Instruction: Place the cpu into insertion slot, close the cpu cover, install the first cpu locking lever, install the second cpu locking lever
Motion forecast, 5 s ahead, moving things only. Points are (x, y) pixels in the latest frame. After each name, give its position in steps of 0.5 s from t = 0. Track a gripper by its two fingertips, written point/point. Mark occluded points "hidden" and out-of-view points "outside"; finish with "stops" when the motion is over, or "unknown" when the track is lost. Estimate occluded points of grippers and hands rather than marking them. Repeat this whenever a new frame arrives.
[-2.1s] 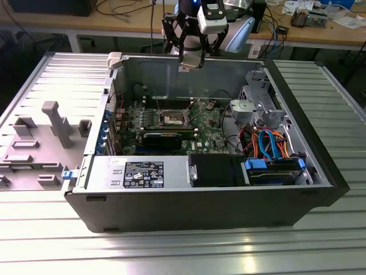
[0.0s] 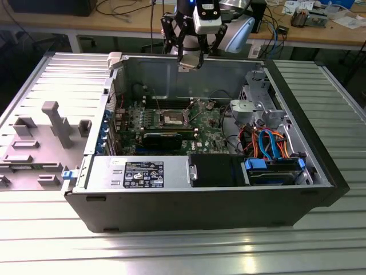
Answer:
gripper: (199, 64)/(182, 60) (199, 64)/(182, 60) (199, 65)/(182, 60) (199, 65)/(182, 60) (199, 65)/(182, 60) (200, 65)/(183, 60) (199, 66)/(183, 60) (195, 66)/(179, 60) (193, 66)/(177, 60) stops

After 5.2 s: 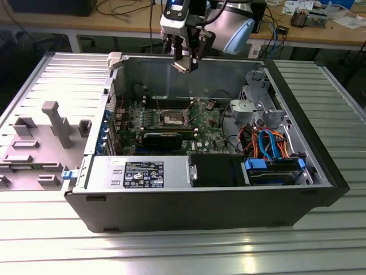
silver square CPU: (184, 64) (184, 64) (184, 64) (184, 64) (183, 65) (183, 66) (182, 67) (181, 68) (181, 69) stops
gripper: (192, 69)/(179, 61) (192, 69)/(179, 61) (192, 69)/(179, 61) (192, 69)/(179, 61) (192, 70)/(180, 61) (192, 71)/(181, 62) (189, 72)/(179, 63) (187, 74)/(178, 64) (187, 74)/(178, 64) (186, 74)/(178, 64) (185, 77)/(178, 66)

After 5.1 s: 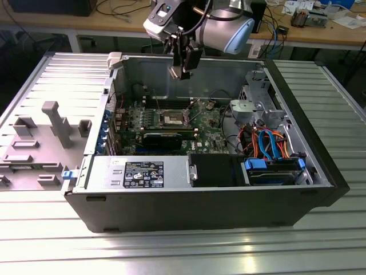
silver square CPU: (179, 72) (178, 74) (177, 76) (177, 77) (177, 79) (177, 80) stops
gripper: (184, 77)/(178, 66) (183, 80)/(178, 69) (182, 81)/(178, 70) (182, 83)/(178, 72) (181, 86)/(178, 74) (181, 86)/(178, 75) stops

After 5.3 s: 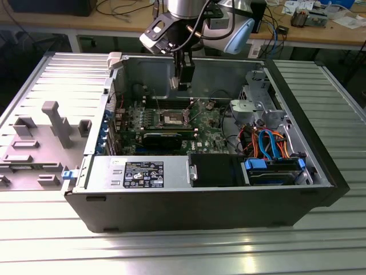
silver square CPU: (178, 83) (178, 84) (177, 84) (177, 85) (176, 85) (176, 86) (176, 86) (176, 88) (176, 91) (176, 93) (176, 94)
gripper: (182, 89)/(179, 78) (182, 89)/(179, 78) (180, 90)/(178, 79) (179, 90)/(177, 79) (179, 91)/(177, 79) (179, 91)/(177, 80) (179, 92)/(177, 81) (179, 94)/(176, 83) (178, 96)/(177, 85) (178, 99)/(177, 88) (178, 100)/(177, 89)

